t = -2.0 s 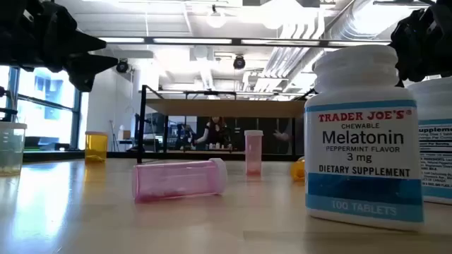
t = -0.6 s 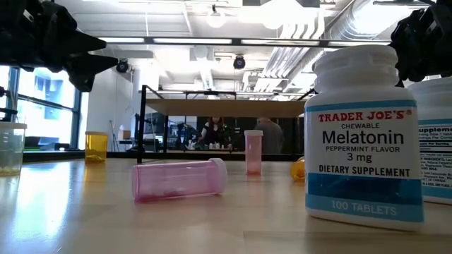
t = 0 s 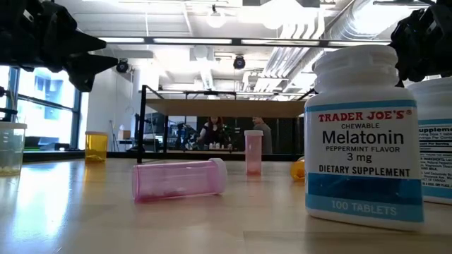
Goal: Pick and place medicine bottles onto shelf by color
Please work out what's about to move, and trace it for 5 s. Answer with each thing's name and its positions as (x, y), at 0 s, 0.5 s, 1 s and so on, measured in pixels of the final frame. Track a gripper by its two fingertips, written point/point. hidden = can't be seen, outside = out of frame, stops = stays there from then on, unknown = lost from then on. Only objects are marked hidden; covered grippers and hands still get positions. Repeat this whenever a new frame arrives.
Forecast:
robot's left gripper: (117, 62)/(106, 46) (117, 62)/(106, 46) (117, 62)/(106, 45) (116, 67)/(107, 47) (118, 64)/(108, 35) (115, 20)/outside (114, 2)/outside outside outside outside outside

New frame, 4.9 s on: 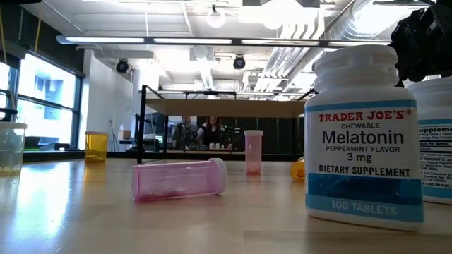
Tums bottle with blue cap: hidden hidden hidden hidden hidden hidden (107, 3) (133, 15) (165, 34) (184, 52) (184, 83)
robot's left gripper: outside outside outside outside outside outside outside (146, 21)/(145, 12) (161, 33)/(163, 31) (183, 51)/(183, 51) (182, 81)/(182, 80)

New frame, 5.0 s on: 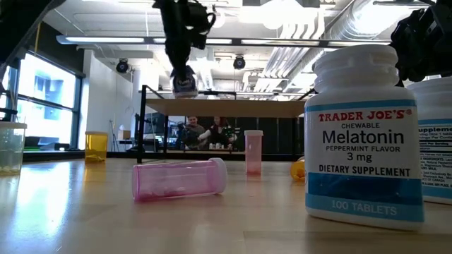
robot's left gripper: (182, 81)/(182, 80) (180, 84)/(180, 83) (184, 83)/(183, 82) (186, 83)/(185, 81) (187, 83)/(186, 81) (190, 78)/(189, 76) (197, 57)/(198, 55) (203, 32)/(202, 22) (213, 40)/(211, 27) (242, 34)/(239, 16) (225, 24)/(222, 4)
robot's right gripper: (357, 64)/(350, 78) (357, 64)/(350, 78) (357, 64)/(350, 78) (357, 64)/(350, 78) (357, 64)/(350, 78) (357, 64)/(350, 78) (357, 64)/(350, 78) (357, 62)/(350, 76) (355, 35)/(348, 55) (356, 15)/(349, 37) outside/(354, 18)

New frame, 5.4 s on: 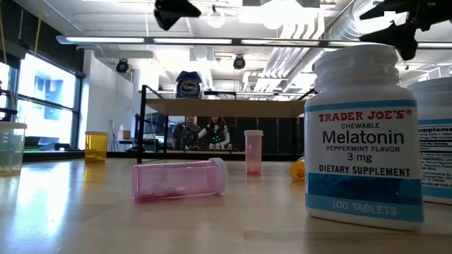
white bottle with blue label: hidden hidden hidden hidden hidden hidden hidden hidden (303, 60) (296, 72) (289, 84)
robot's left gripper: (199, 15)/outside (171, 6)/outside outside outside outside outside outside (159, 1)/outside (167, 27)/(168, 11) (169, 36)/(172, 22) (169, 37)/(172, 24)
robot's right gripper: (358, 23)/(358, 41) (373, 49)/(381, 62) (378, 64)/(391, 80) (392, 97)/(410, 105) (388, 125)/(410, 124) (391, 133)/(405, 132) (383, 117)/(395, 118) (329, 64)/(340, 70) (294, 35)/(302, 43) (290, 57)/(297, 61) (282, 79)/(287, 81)

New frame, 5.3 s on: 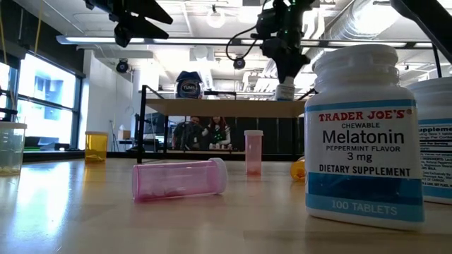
robot's left gripper: (169, 37)/(172, 24) (169, 37)/(172, 23) (157, 54)/(162, 39) (129, 73)/(134, 56) (78, 86)/(82, 70) (49, 95)/(51, 82) (31, 113)/(33, 106) (11, 129)/(10, 128) (12, 139)/(12, 143) (13, 141)/(13, 142) (5, 140)/(5, 141)
robot's right gripper: (281, 84)/(287, 86) (279, 86)/(286, 88) (277, 85)/(285, 88) (275, 69)/(284, 73) (279, 53)/(290, 58) (280, 45)/(291, 51) (276, 41)/(287, 48) stops

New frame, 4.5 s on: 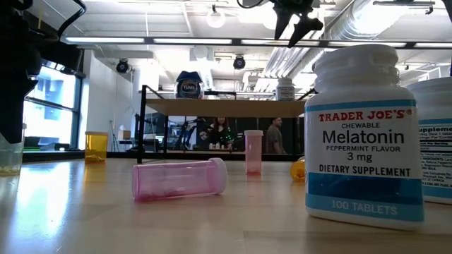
pale yellow translucent pill vial: (8, 149) (8, 146) (78, 107) (150, 63) (172, 44) (170, 58) (169, 72) (167, 85) stops
robot's left gripper: (13, 141)/(13, 142) (5, 140)/(5, 141) (81, 99)/(83, 97) (151, 60)/(154, 55) (171, 43)/(174, 40) (169, 47)/(173, 44) (168, 71)/(172, 69) (166, 81)/(169, 80) (164, 84)/(167, 83) (166, 86)/(170, 85) (167, 85)/(173, 83)

